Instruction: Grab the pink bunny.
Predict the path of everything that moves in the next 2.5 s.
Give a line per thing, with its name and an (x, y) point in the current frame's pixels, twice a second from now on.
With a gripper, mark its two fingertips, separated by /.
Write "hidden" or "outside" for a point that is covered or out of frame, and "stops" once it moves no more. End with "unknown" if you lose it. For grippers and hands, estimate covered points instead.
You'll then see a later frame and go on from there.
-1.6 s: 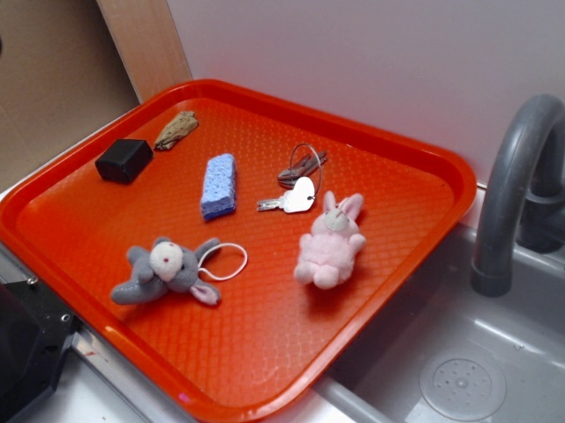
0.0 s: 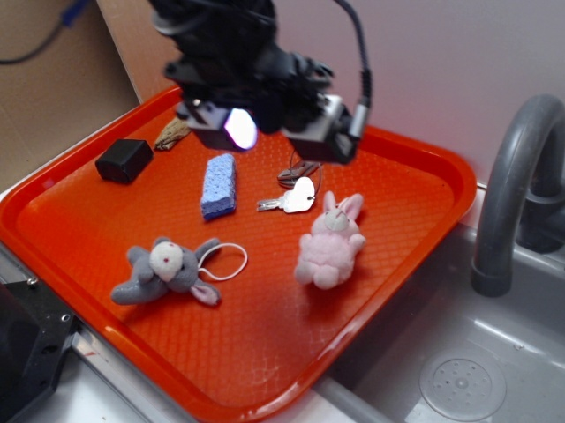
pink plush bunny: (330, 244) (320, 250) (301, 240) (269, 204) (189, 100) (115, 2)
robot's right gripper: (246, 134)/(321, 139) (302, 195)/(374, 205) (328, 251)/(377, 257) (284, 225)/(327, 240) (174, 61)/(217, 77) outside

